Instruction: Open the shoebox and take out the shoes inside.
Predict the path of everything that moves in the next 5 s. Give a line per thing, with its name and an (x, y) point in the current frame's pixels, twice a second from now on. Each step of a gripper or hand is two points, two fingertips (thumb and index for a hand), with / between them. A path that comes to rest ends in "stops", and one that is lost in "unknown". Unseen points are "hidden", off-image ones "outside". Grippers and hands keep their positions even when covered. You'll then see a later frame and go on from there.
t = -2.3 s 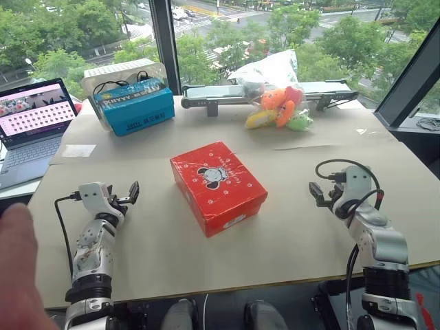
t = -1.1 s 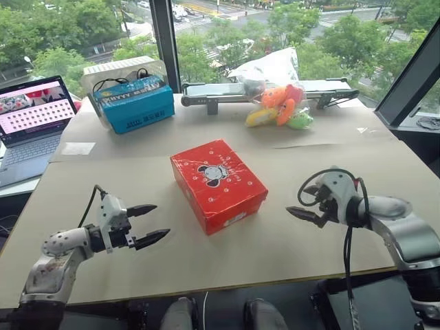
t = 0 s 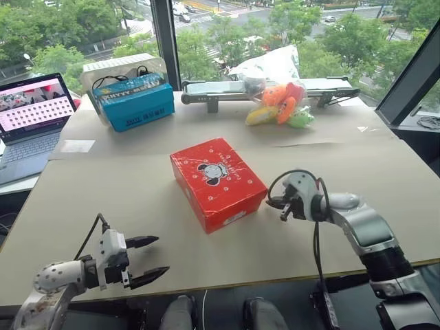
red shoebox with hinged lid: (218, 186) (218, 186) (218, 186) (214, 185) (210, 183) (202, 177) (178, 179) (180, 194) stops
left gripper: (170, 267)/(159, 238) (169, 261)/(155, 233) (168, 266)/(151, 239) (168, 263)/(150, 237) (169, 261)/(151, 235) (170, 262)/(152, 237) (166, 266)/(147, 240) (161, 272)/(142, 245) (156, 282)/(142, 246) (147, 255)/(132, 221) (145, 228)/(130, 199)
right gripper: (265, 201)/(271, 197) (263, 185)/(267, 182) (257, 177)/(259, 175) (249, 182)/(251, 180) (241, 184)/(242, 180) (219, 163)/(220, 160) (161, 163)/(162, 161) (140, 166)/(142, 164) (194, 175)/(196, 172) (222, 169)/(225, 167) (223, 165)/(234, 154)

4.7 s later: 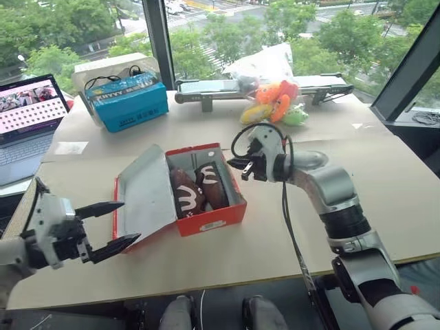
left gripper: (142, 234)/(125, 204) (148, 224)/(133, 197) (153, 224)/(139, 196) (153, 225)/(139, 197) (155, 222)/(139, 195) (155, 222)/(140, 195) (157, 223)/(142, 196) stops
right gripper: (226, 162)/(230, 160) (221, 166)/(237, 151) (209, 188)/(223, 167) (205, 196)/(218, 177) (214, 195)/(217, 184) (210, 186)/(220, 176) (201, 197)/(212, 181) (212, 190)/(216, 183) (221, 188)/(224, 180) (217, 190)/(226, 175) (206, 199)/(218, 182)

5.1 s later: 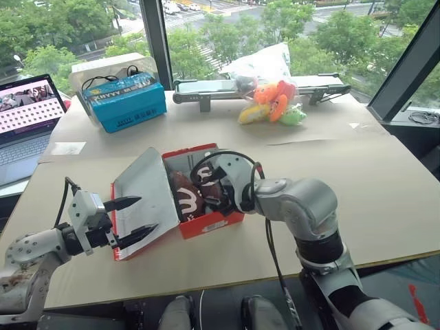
red shoebox with hinged lid: (178, 197) (177, 199) (175, 207) (183, 203) (199, 179) stops
brown shoe with white markings: (211, 187) (208, 188) (206, 186) (216, 162) (236, 129) (259, 124) (296, 148) (296, 152) (296, 155) stops
brown shoe with white markings: (188, 197) (188, 199) (187, 204) (194, 199) (207, 179) stops
left gripper: (159, 223)/(142, 197) (159, 223)/(142, 197) (159, 221)/(143, 195) (162, 217)/(146, 191) (164, 215)/(148, 189) (165, 214)/(151, 187) (170, 209)/(156, 182) (171, 207)/(158, 180) (175, 209)/(163, 181) (179, 210)/(169, 183) (182, 212)/(171, 185)
right gripper: (204, 201)/(216, 183) (212, 197)/(217, 189) (214, 195)/(218, 187) (224, 167)/(228, 162) (246, 136)/(249, 131) (267, 132)/(271, 129) (301, 158)/(305, 155) (312, 148)/(316, 142) (281, 154)/(288, 145) (232, 172)/(242, 164) (214, 180)/(220, 175)

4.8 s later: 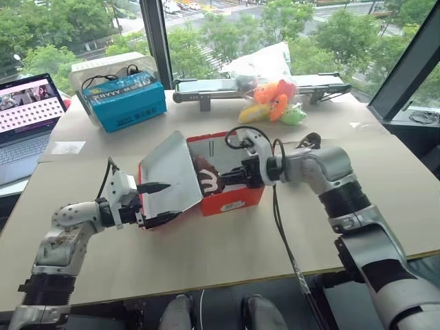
brown shoe with white markings: (207, 179) (207, 179) (207, 179) (207, 179) (201, 181) (198, 179) (204, 178) (217, 177) stops
right gripper: (217, 179)/(223, 174) (209, 181)/(214, 177) (212, 168)/(217, 164) (211, 182)/(215, 177) (201, 191)/(206, 186) (201, 187)/(204, 184) (207, 182)/(210, 179) (215, 165)/(217, 162) (215, 171)/(216, 166) (215, 175)/(218, 170) (216, 183)/(219, 178)

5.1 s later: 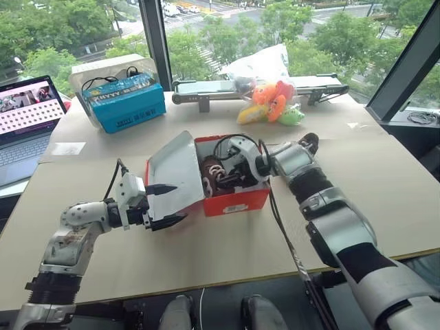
red shoebox with hinged lid: (206, 177) (216, 171) (228, 163) (212, 175) (219, 176) (215, 187) (221, 188) (221, 194) stops
brown shoe with white markings: (217, 178) (226, 169) (236, 161) (220, 174) (232, 172) (226, 176) (233, 175) (236, 184) (244, 183) (279, 175) (314, 167)
right gripper: (217, 185)/(219, 179) (230, 177)/(232, 170) (242, 162)/(244, 156) (226, 172)/(228, 167) (238, 172)/(240, 166) (235, 173)/(237, 167) (241, 174)/(243, 168) (240, 185)/(243, 179) (248, 184)/(250, 178) (282, 177)/(285, 171) (316, 170)/(319, 164)

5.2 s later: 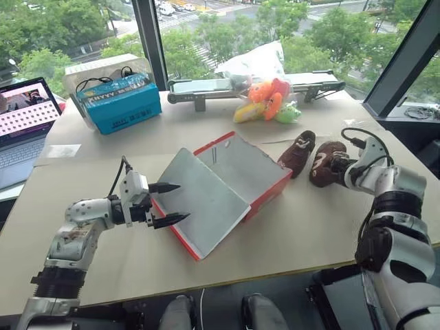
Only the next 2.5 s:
brown shoe with white markings: (328, 164) (317, 161) (315, 161) (320, 164) (325, 166) (325, 166)
left gripper: (191, 214)/(181, 186) (192, 215)/(182, 188) (191, 216)/(181, 189) (167, 206)/(150, 190) (127, 188)/(98, 190) (133, 186)/(107, 188)
right gripper: (330, 168)/(333, 162) (318, 163)/(321, 157) (323, 157)/(326, 149) (326, 167)/(336, 158) (319, 190)/(340, 180) (337, 192)/(360, 188)
human hand on the left: outside outside outside outside (2, 291)/(16, 213) (21, 289)/(30, 217)

